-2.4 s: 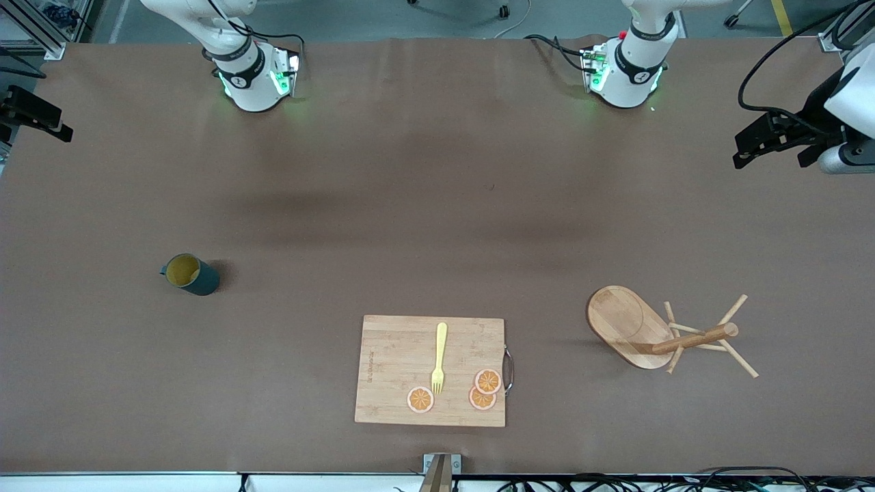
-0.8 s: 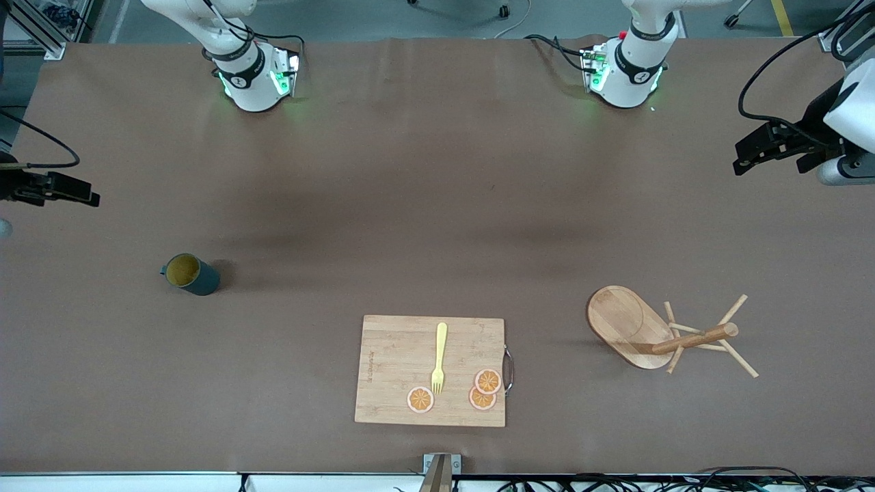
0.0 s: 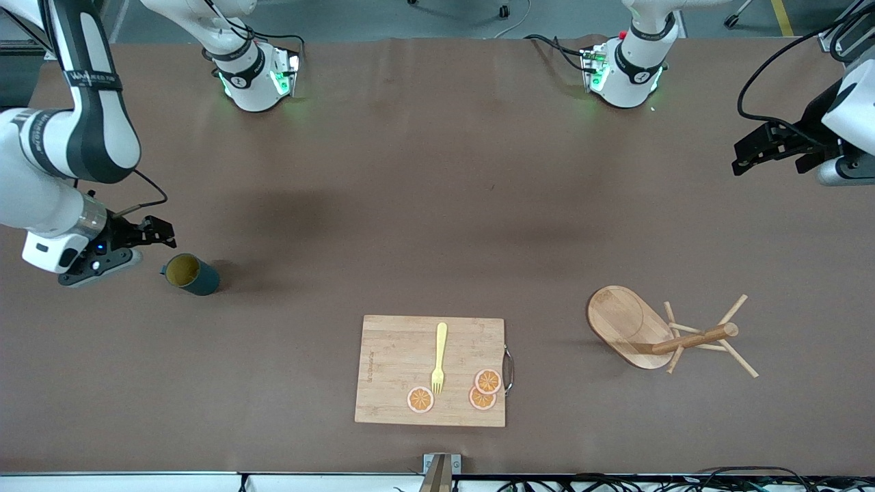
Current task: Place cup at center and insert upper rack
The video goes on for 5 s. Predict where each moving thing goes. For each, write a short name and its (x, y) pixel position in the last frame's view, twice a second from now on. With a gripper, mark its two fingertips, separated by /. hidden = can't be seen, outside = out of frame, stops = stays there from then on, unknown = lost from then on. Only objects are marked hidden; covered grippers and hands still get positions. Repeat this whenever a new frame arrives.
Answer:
dark teal cup: (191, 275) (191, 275) (191, 275) (191, 275) (191, 275) (225, 266) (258, 256) (306, 245) (381, 229) (430, 221) (443, 216)
robot's right gripper: (129, 260)/(170, 243) (146, 278)/(183, 260) (143, 285)/(179, 268) (148, 290)/(180, 272) (158, 288)/(183, 273) (174, 281)/(178, 279) (211, 266)/(212, 265) (294, 244)/(296, 244) (367, 222)/(369, 223) (413, 215)/(414, 215) (427, 210)/(429, 210)

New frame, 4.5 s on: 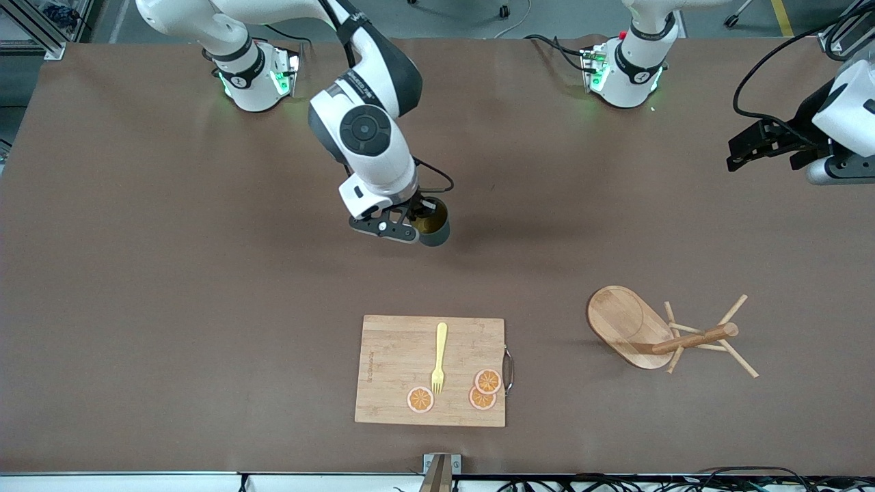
dark teal cup: (431, 221) (443, 216) (454, 213) (459, 213) stops
robot's left gripper: (731, 167)/(789, 165) (730, 167)/(788, 165) (730, 167)/(788, 165) (730, 167)/(788, 165) (730, 167)/(788, 165) (730, 167)/(788, 165) (714, 166)/(772, 165) (634, 162)/(688, 153) (537, 172)/(582, 152) (456, 185)/(491, 161) (427, 186)/(452, 160)
robot's right gripper: (413, 215)/(414, 215) (427, 210)/(429, 210) (437, 211)/(439, 211) (445, 211)/(447, 211) (450, 207)/(452, 207) (444, 207)/(462, 208) (432, 207)/(470, 208) (346, 224)/(390, 218) (231, 245)/(276, 231) (129, 249)/(174, 236) (67, 223)/(118, 213)

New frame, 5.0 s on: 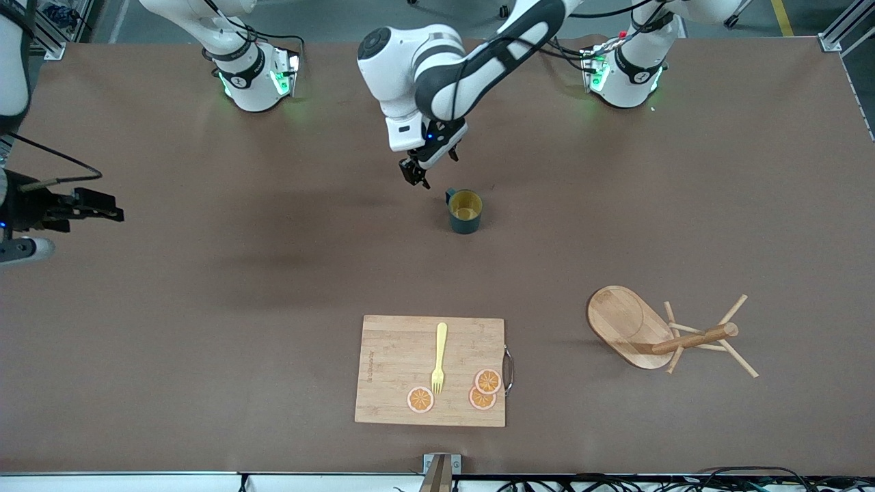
dark teal cup: (465, 212) (465, 212) (465, 212) (465, 212) (465, 212) (463, 215) (471, 223) (506, 236) (535, 255) (563, 272) (600, 294)
robot's left gripper: (427, 185)/(453, 160) (429, 197)/(451, 173) (432, 200)/(453, 177) (441, 208)/(458, 190) (448, 208)/(457, 198) (448, 208)/(453, 203) (446, 217)/(451, 211) (478, 219)/(483, 211) (511, 235)/(516, 226) (544, 253)/(549, 244) (585, 277)/(587, 266)
robot's right gripper: (68, 224)/(118, 214) (30, 213)/(86, 205) (40, 201)/(95, 191) (28, 170)/(86, 160) (21, 140)/(81, 129) (7, 119)/(70, 109) (9, 113)/(69, 107) (8, 110)/(68, 107) (5, 106)/(65, 104) (9, 103)/(69, 100) (11, 103)/(71, 99)

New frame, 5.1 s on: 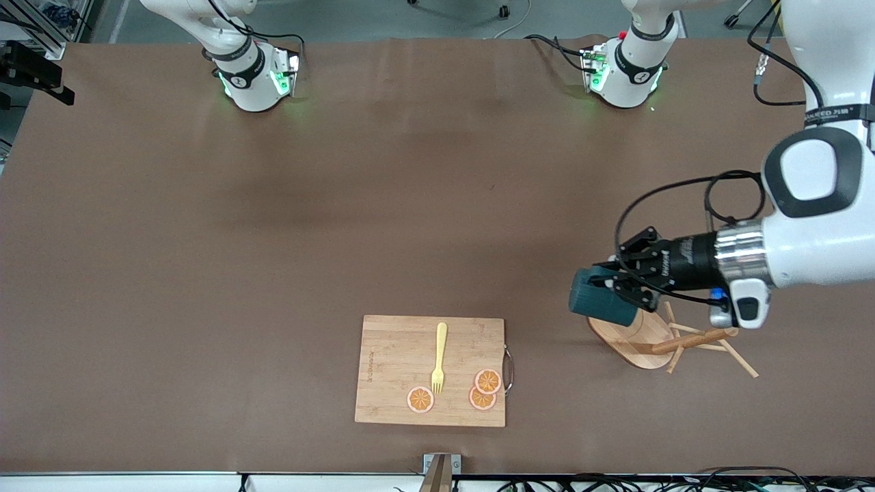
dark teal cup: (604, 297) (627, 316) (642, 323) (651, 326) (659, 327) (665, 326) (669, 327) stops
robot's left gripper: (592, 281)/(593, 270) (626, 308)/(626, 297) (646, 317)/(645, 306) (654, 321)/(652, 310) (666, 324)/(664, 313) (672, 323)/(670, 312) (675, 324)/(673, 313) (683, 333)/(678, 306) (699, 321)/(690, 269) (677, 272)/(692, 234) (701, 238)/(746, 217)

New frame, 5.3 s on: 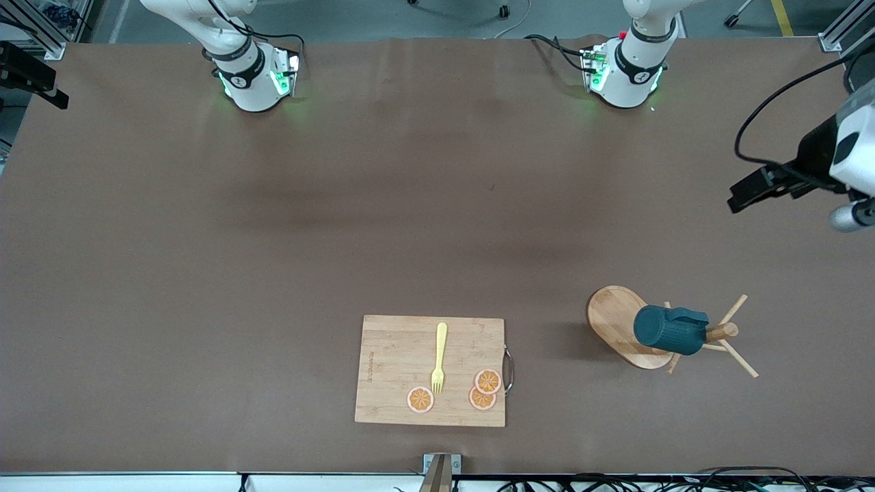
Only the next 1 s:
robot's left gripper: (734, 206)/(789, 193) (742, 168)/(801, 159) (727, 160)/(785, 155)

